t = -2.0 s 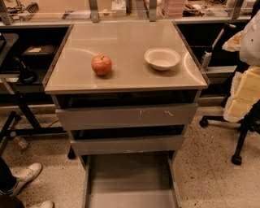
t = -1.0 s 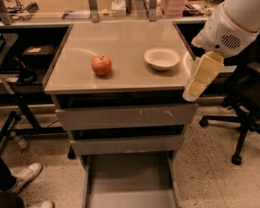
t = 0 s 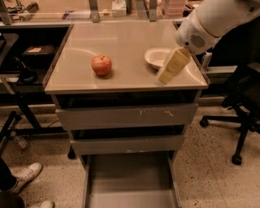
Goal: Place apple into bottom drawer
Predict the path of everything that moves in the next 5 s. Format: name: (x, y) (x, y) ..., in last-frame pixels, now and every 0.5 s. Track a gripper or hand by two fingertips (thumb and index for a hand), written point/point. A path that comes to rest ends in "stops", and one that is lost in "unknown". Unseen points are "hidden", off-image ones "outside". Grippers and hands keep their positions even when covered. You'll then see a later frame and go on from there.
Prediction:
robot gripper: (160, 84)/(159, 79) (147, 78)/(147, 73) (145, 80)/(145, 75) (128, 75)/(129, 70) (114, 72)/(115, 66) (110, 74)/(112, 67) (107, 76)/(108, 68) (102, 77)/(104, 68) (99, 79)/(101, 67) (98, 78)/(100, 66) (98, 76)/(100, 64)

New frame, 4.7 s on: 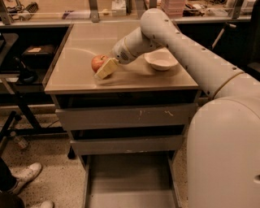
red apple: (102, 65) (102, 65) (102, 65) (103, 65) (108, 65) (111, 82) (113, 93) (116, 108) (123, 138) (123, 140) (124, 149)
robot gripper: (98, 77)/(100, 65) (98, 75)/(100, 64) (98, 74)/(100, 62) (99, 75)/(101, 63) (104, 76)/(105, 63) (106, 95)/(108, 81) (107, 107)/(110, 93) (111, 121)/(113, 107) (116, 150)/(118, 136) (115, 153)/(117, 139) (116, 161)/(118, 148)

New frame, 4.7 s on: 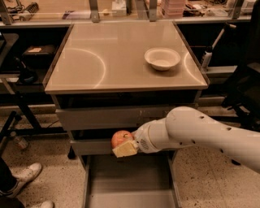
red apple: (122, 141) (124, 154) (126, 166) (127, 175) (127, 177) (127, 179) (128, 181) (128, 183) (128, 185) (127, 185) (126, 184)
robot gripper: (115, 154)/(117, 140) (117, 165)/(119, 152) (119, 176)/(120, 165) (120, 183)/(121, 173) (120, 184)/(121, 174) (120, 186)/(122, 177) (121, 187)/(122, 179) (121, 189)/(123, 181) (122, 189)/(123, 182) (121, 189)/(123, 181) (120, 187)/(121, 180)
human hand: outside outside outside outside (1, 140)/(5, 142) outside outside (1, 132)/(5, 131) outside (0, 132)/(2, 135) (0, 128)/(3, 130)

